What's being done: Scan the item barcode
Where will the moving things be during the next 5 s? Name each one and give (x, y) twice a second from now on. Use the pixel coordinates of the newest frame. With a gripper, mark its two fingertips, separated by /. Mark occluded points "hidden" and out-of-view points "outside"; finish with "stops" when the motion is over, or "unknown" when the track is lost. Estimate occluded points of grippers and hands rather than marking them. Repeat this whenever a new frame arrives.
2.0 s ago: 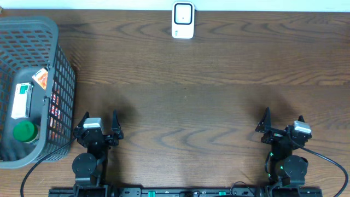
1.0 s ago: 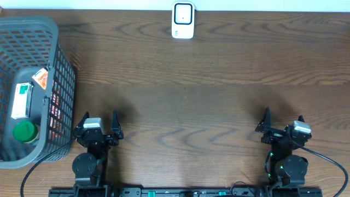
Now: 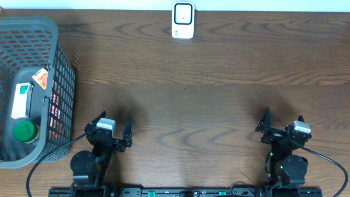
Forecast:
white jar with green lid: (27, 132) (27, 132) hidden (27, 132) (27, 132) (27, 132) (27, 132) (27, 132) (27, 132) (26, 130) (19, 117)
robot's left gripper: (107, 113)/(131, 118) (108, 109)/(134, 119) (94, 88)/(123, 95) (3, 110)/(25, 82) outside (7, 145)/(10, 120) (13, 139)/(18, 116) (25, 144)/(30, 122) (29, 145)/(33, 123) (32, 144)/(35, 126) (33, 145)/(37, 128)

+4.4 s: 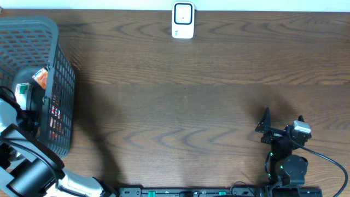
white jar with green lid: (27, 132) (21, 120) (15, 107) (25, 78) (94, 60) (152, 74) (158, 91) (144, 93) (130, 94) (116, 109) (102, 130)
robot's left gripper: (32, 144)/(35, 127) (32, 144)/(36, 127) (23, 127)/(24, 106) (6, 87)/(6, 65) (102, 62)/(113, 47) (141, 80)/(157, 71) (149, 94)/(165, 90) (151, 96)/(167, 93) (146, 83)/(164, 81) (60, 80)/(88, 66) (38, 89)/(63, 71)

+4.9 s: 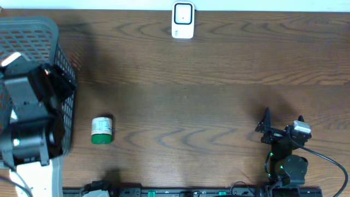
white jar with green lid: (102, 130) (104, 130) (107, 130) (111, 131) (115, 132) (115, 130) (135, 118) (159, 106) (177, 106) stops
robot's left gripper: (33, 91)/(59, 72) (54, 85)/(77, 69) (85, 99)/(109, 91) (97, 127)/(120, 121) (104, 138)/(124, 131) (107, 138)/(122, 132) (126, 120)/(141, 114) (157, 112)/(171, 110) (171, 110)/(187, 108) (161, 114)/(182, 113) (99, 76)/(131, 71)

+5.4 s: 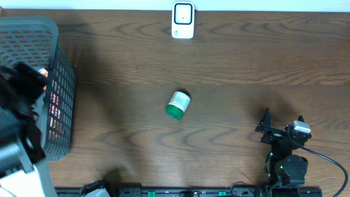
red candy bar: (55, 111) (55, 111) (55, 111) (55, 111) (55, 96) (56, 69) (119, 75) (141, 96) (153, 104) stops
robot's left gripper: (3, 96)/(28, 68) (16, 109)/(31, 83) (42, 118)/(59, 100) (50, 116)/(59, 109) (47, 109)/(50, 106) (19, 68)/(23, 65) (127, 76)/(131, 75) (139, 98)/(143, 97) (133, 93)/(154, 88) outside/(24, 53) (14, 88)/(31, 63)

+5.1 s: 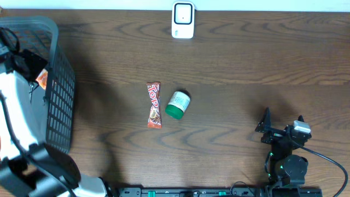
small orange packet: (42, 78) (42, 78) (42, 78) hidden hidden hidden hidden hidden hidden hidden (208, 101)
robot's left gripper: (21, 89)/(37, 66) (32, 87)/(46, 67) (37, 89)/(51, 70) (40, 90)/(54, 71) (45, 86)/(52, 76) (25, 74)/(33, 64) (44, 59)/(55, 48) (167, 61)/(180, 57) (200, 96)/(211, 91) (198, 108)/(213, 100) (202, 73)/(227, 64)

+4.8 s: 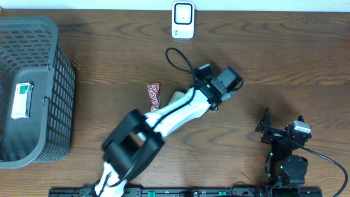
white and green box: (22, 101) (22, 101) (22, 101) hidden (22, 101) (22, 101) (22, 101) (24, 99) (26, 97) (53, 87) (95, 72)
robot's left gripper: (204, 96)/(225, 87) (109, 48)/(136, 32) outside/(14, 75) (7, 104)/(34, 86) (7, 114)/(33, 99) (11, 112)/(36, 99) (9, 111)/(34, 99) (23, 103)/(39, 92) (26, 101)/(36, 94) (22, 98)/(31, 90) (3, 63)/(14, 54)

